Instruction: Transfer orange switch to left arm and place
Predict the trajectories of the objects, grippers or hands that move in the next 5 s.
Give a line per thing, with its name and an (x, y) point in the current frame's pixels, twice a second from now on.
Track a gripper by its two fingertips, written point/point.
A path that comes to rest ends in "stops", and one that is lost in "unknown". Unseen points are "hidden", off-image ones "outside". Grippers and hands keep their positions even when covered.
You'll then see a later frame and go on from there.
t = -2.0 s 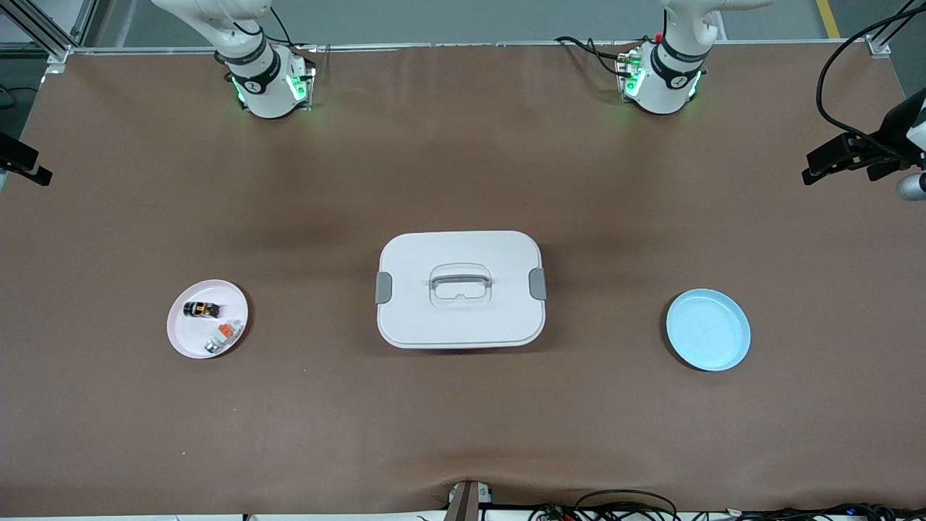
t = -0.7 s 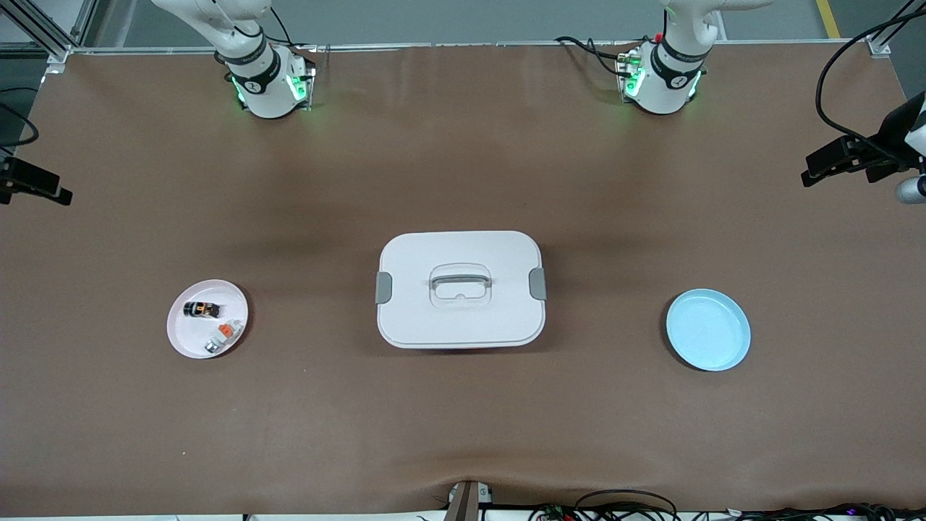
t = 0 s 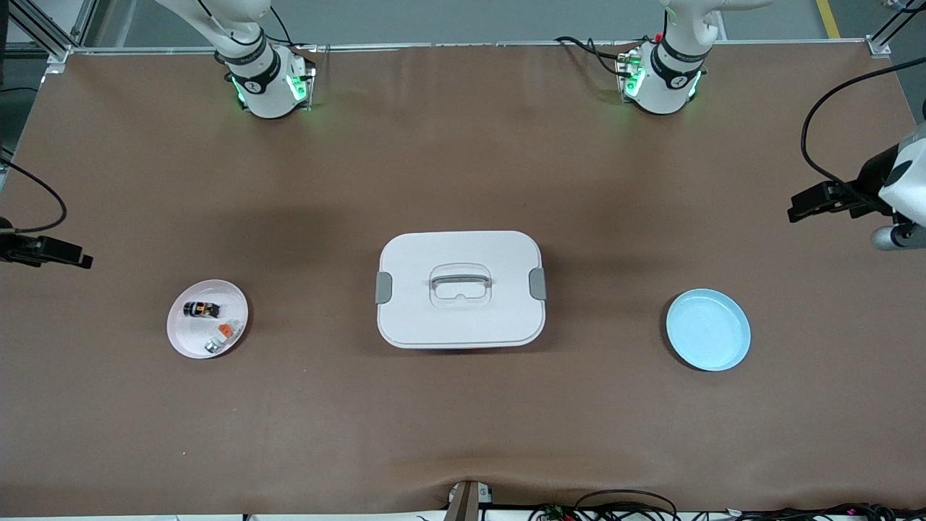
black and orange switch: (201, 310) (201, 310) (201, 310) (201, 310) (201, 310) (201, 310) (201, 310) (201, 310) (201, 310) (207, 304) (226, 285)
robot's right gripper: (43, 262)/(89, 264) (97, 282)/(140, 283) (131, 290)/(171, 290) (155, 300)/(193, 301) (172, 305)/(208, 306) (179, 304)/(214, 305) (181, 306)/(216, 307) (179, 308)/(215, 309) (186, 309)/(213, 310) (196, 298)/(221, 305) (207, 282)/(229, 297)

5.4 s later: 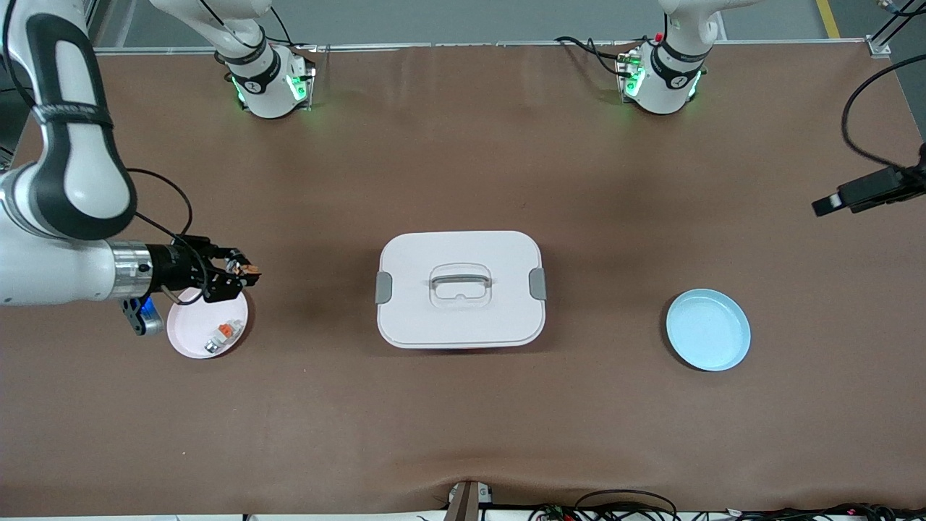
black and orange switch: (243, 269) (278, 264) (319, 255) (366, 241) (414, 227) (450, 219) (466, 220) (470, 218) (473, 217) stops
robot's left gripper: (814, 212)/(848, 209) (801, 165)/(810, 178) (697, 147)/(709, 169) (559, 147)/(587, 165) (505, 159)/(540, 166) (456, 166)/(493, 171) (452, 188)/(490, 191) (470, 214)/(504, 213) (466, 223)/(500, 222) (455, 212)/(491, 213) (455, 198)/(493, 198)
robot's right gripper: (236, 255)/(254, 279) (267, 240)/(278, 271) (326, 233)/(336, 268) (376, 218)/(384, 257) (423, 198)/(431, 237) (455, 196)/(461, 236) (469, 195)/(477, 234) (469, 190)/(478, 228) (469, 190)/(478, 228) (478, 187)/(486, 224) (480, 194)/(488, 232)

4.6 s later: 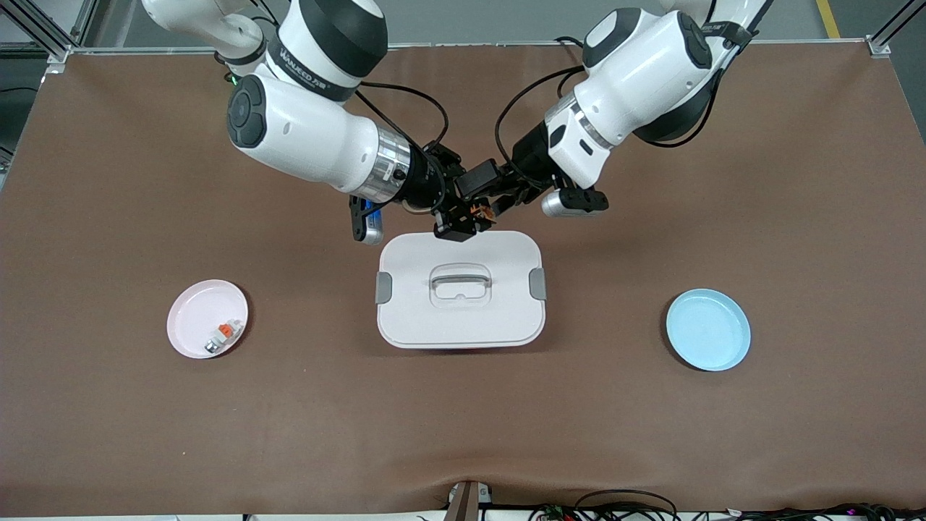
robot's left gripper: (454, 210)/(490, 211) (456, 197)/(494, 198) (457, 199)/(492, 199) (459, 197)/(477, 198) stops

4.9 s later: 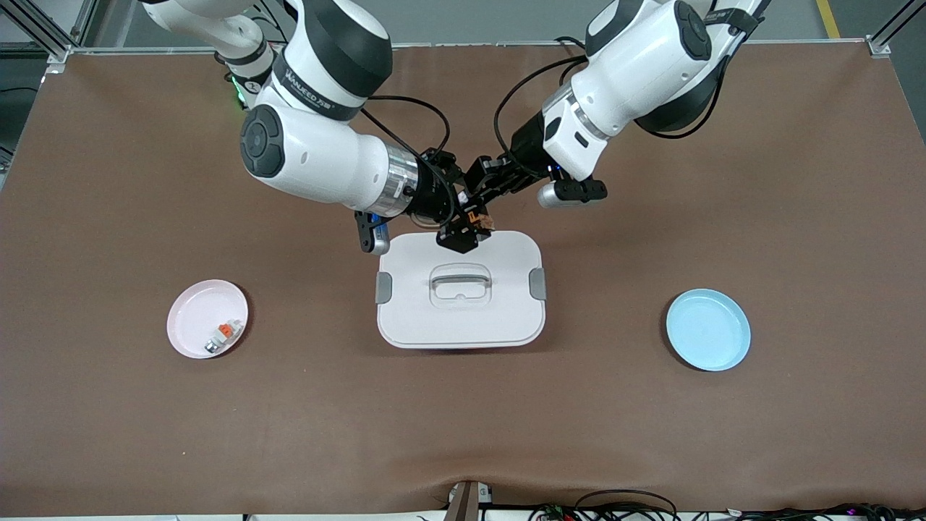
black and orange switch: (480, 220) (483, 231) (489, 229) (494, 227) (507, 223) (533, 217) (570, 212) (626, 211) (703, 219) (787, 236) (781, 273)
robot's left gripper: (461, 201)/(479, 201) (469, 209)/(487, 208) (479, 207)/(496, 206) (482, 205)/(499, 204) (492, 201)/(509, 199) (519, 198)/(537, 194) (555, 192)/(574, 188) (611, 192)/(630, 188) (703, 198)/(722, 195) (782, 217)/(800, 214) (779, 265)/(796, 262)
robot's right gripper: (473, 184)/(486, 233) (458, 195)/(472, 244) (414, 215)/(431, 263) (390, 228)/(411, 271) (358, 238)/(384, 277) (288, 255)/(321, 286) (228, 265)/(267, 288) (167, 273)/(208, 287) (135, 284)/(178, 289) (120, 302)/(163, 301) (70, 296)/(120, 296)

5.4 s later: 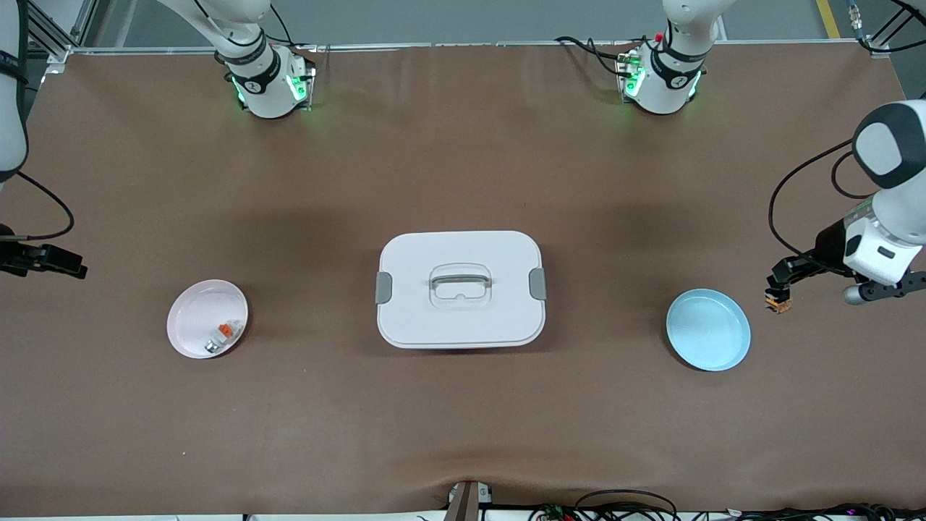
black and orange switch: (777, 300) (755, 308) (736, 313) (731, 321) (728, 331) (720, 334) stops
robot's left gripper: (773, 284)/(789, 280) (748, 298)/(762, 291) (725, 309)/(737, 300) (722, 318)/(733, 308) (719, 331)/(729, 320) (708, 332)/(718, 321) (697, 330)/(708, 319) (701, 338)/(716, 320) (723, 346)/(749, 318) (787, 332)/(825, 309) (822, 308)/(869, 293)
robot's right gripper: (27, 271)/(81, 274) (25, 260)/(80, 262) (12, 258)/(68, 263) (5, 236)/(61, 242) (20, 214)/(76, 217) (14, 203)/(74, 204) (7, 203)/(70, 203) (3, 205)/(67, 205) (4, 205)/(67, 205) (8, 205)/(71, 205) (16, 201)/(74, 204)

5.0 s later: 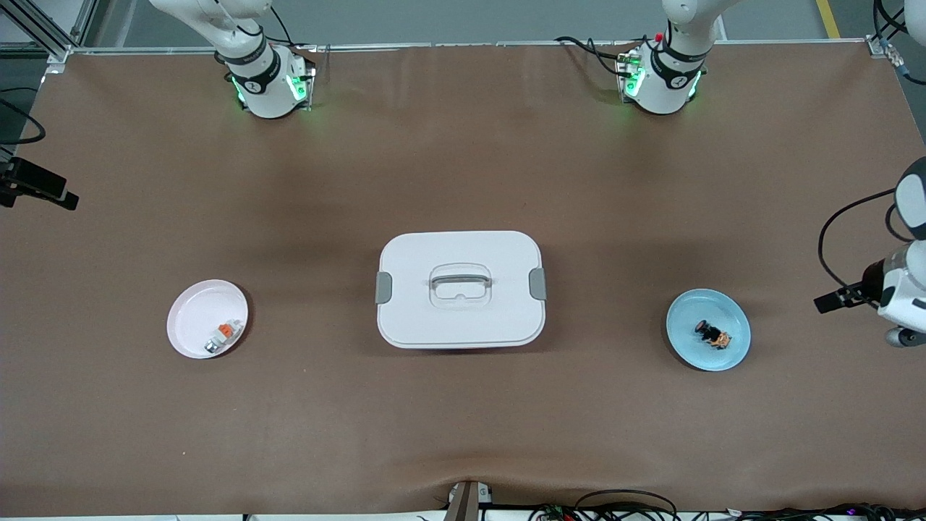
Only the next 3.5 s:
robot's left gripper: (822, 308)/(869, 293) (833, 277)/(885, 267) (831, 230)/(888, 223) (824, 208)/(886, 205) (828, 230)/(892, 228) (814, 225)/(877, 222) (820, 218)/(883, 215) (811, 216)/(873, 212)

